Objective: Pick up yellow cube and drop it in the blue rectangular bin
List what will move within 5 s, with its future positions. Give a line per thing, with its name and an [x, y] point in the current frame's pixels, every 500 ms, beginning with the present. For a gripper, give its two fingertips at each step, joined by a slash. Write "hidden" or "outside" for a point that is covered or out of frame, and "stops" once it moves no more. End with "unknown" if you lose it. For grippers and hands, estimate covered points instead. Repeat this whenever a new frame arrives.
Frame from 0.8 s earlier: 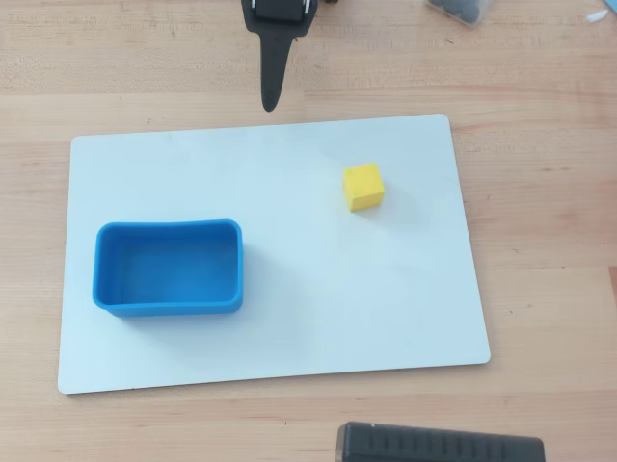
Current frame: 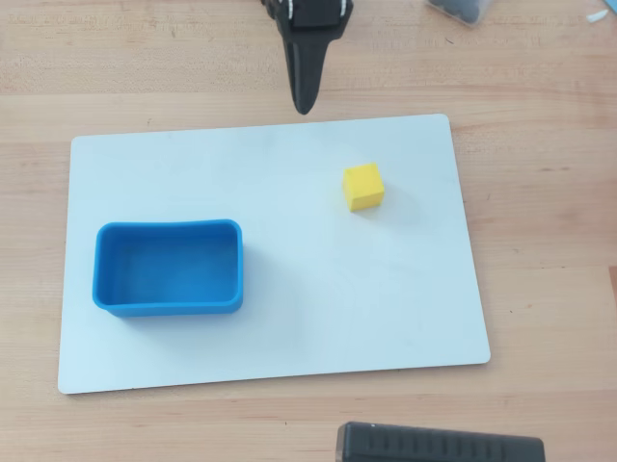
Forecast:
yellow cube: [363, 187] [363, 187] [363, 187] [363, 187] [363, 187] [363, 187] [363, 187] [363, 188] [362, 189] [253, 201] [176, 230]
gripper: [304, 115]/[304, 115] [316, 132]/[316, 133] [358, 154]/[358, 155] [364, 165]/[367, 175] [360, 160]/[368, 192] [361, 165]/[369, 198] [362, 174]/[369, 206] [362, 174]/[366, 193] [364, 184]/[368, 204] [259, 198]/[254, 218] [183, 228]/[173, 247]

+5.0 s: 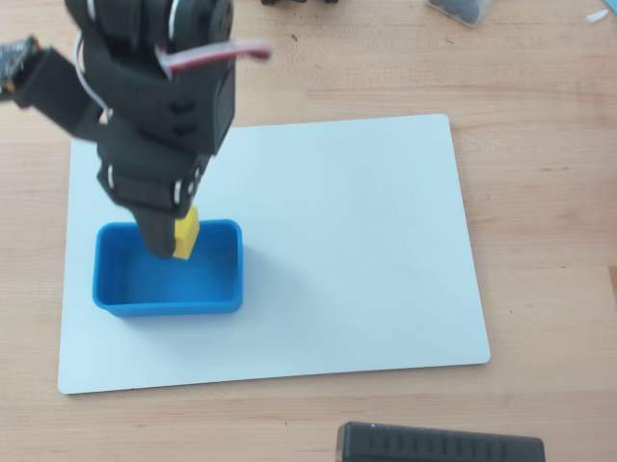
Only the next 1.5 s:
yellow cube: [176, 230] [191, 282] stops
gripper: [183, 228]/[173, 247] [177, 262]/[163, 290] [228, 248]/[225, 260] [328, 140]/[329, 144]

